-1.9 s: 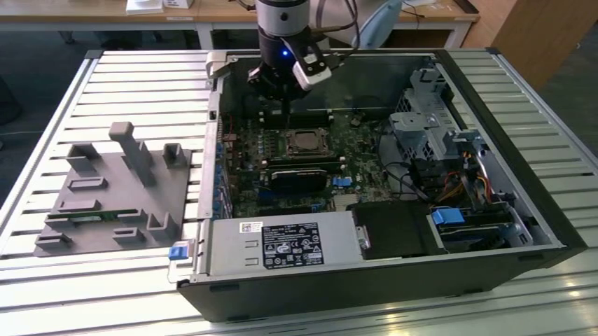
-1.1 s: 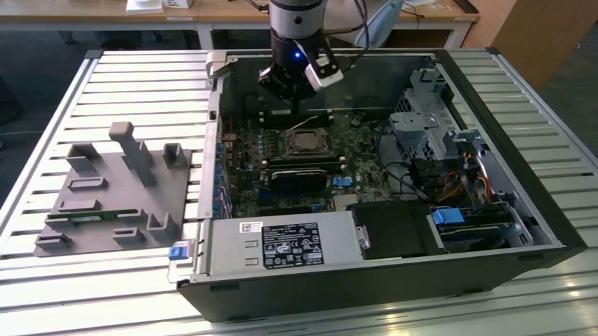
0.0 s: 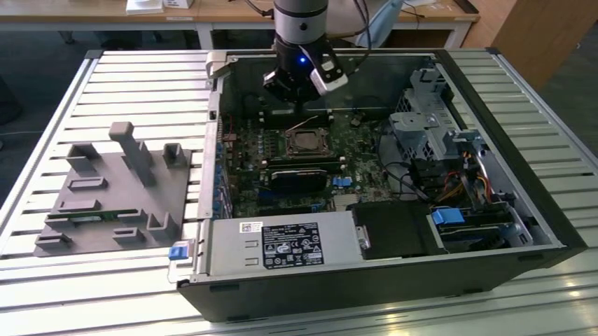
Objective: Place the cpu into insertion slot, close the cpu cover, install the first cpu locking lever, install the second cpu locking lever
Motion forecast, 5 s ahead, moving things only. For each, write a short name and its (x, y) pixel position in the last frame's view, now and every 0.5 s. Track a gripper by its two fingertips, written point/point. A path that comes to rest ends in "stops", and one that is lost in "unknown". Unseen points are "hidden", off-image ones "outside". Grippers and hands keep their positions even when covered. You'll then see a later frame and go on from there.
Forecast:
gripper: (298, 118)/(297, 118) (299, 119)/(299, 119) (299, 119)/(299, 120) (301, 121)/(300, 121) (303, 122)/(303, 122) (304, 123)/(304, 123) (305, 123)/(305, 123) stops

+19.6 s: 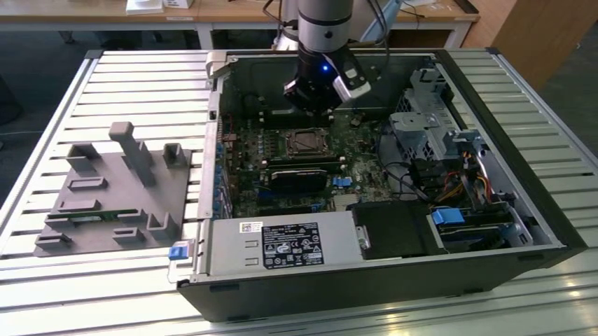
gripper: (315, 128)/(315, 128) (315, 129)/(315, 129) (316, 131)/(315, 131) (316, 132)/(316, 132) (316, 131)/(316, 131) (316, 131)/(316, 131) (317, 134)/(317, 134) (317, 136)/(317, 136) (318, 140)/(318, 140) (319, 144)/(319, 144) (320, 148)/(320, 148)

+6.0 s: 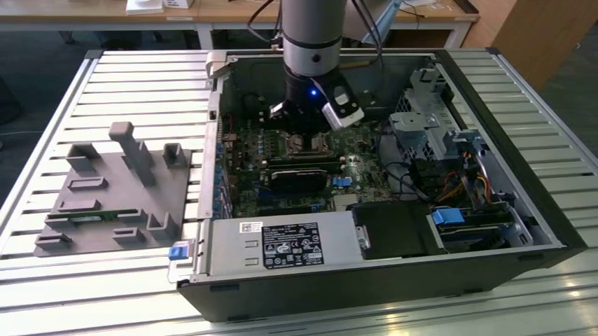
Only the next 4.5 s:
gripper: (306, 151)/(306, 151) (305, 151)/(305, 151) (305, 151)/(305, 151) (305, 152)/(304, 152) (304, 154)/(304, 154) (304, 155)/(303, 155) (303, 155)/(303, 155) (298, 156)/(298, 156) stops

